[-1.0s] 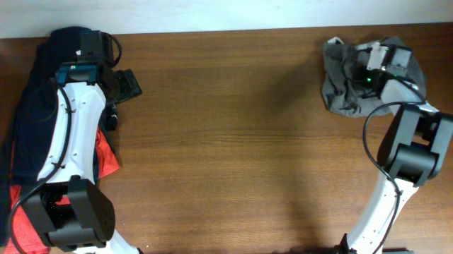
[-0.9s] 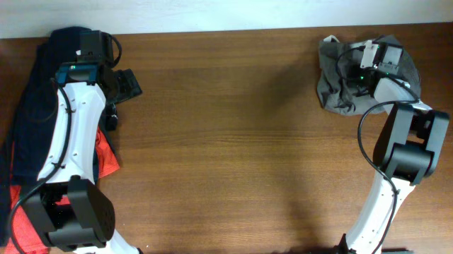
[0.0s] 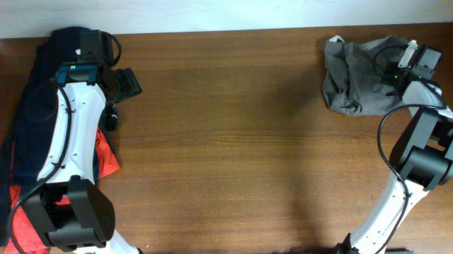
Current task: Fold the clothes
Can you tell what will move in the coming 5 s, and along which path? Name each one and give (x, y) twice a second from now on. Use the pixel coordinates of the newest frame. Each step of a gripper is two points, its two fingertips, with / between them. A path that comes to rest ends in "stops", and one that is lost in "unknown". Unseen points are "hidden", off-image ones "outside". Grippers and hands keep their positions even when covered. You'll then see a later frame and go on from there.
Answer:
robot's left gripper: (95, 102)/(129, 87) (95, 99)/(128, 84) (95, 99)/(128, 84) (95, 99)/(128, 84) (95, 99)/(128, 84) (95, 99)/(128, 84) (95, 99)/(128, 84) (95, 99)/(128, 84) (95, 99)/(128, 84) (85, 91)/(122, 74) (96, 78)/(141, 79)
robot's right gripper: (395, 71)/(399, 72) (382, 36)/(413, 43) (327, 8)/(363, 6) (235, 42)/(264, 28) (293, 43)/(338, 25) (323, 111)/(367, 100) (304, 162)/(339, 151) stops

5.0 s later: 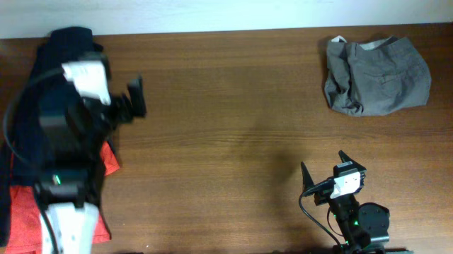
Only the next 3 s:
robot's left gripper: (96, 78)/(141, 79) (124, 137)/(165, 147) (126, 151)/(166, 161) (128, 159)/(166, 167) stops

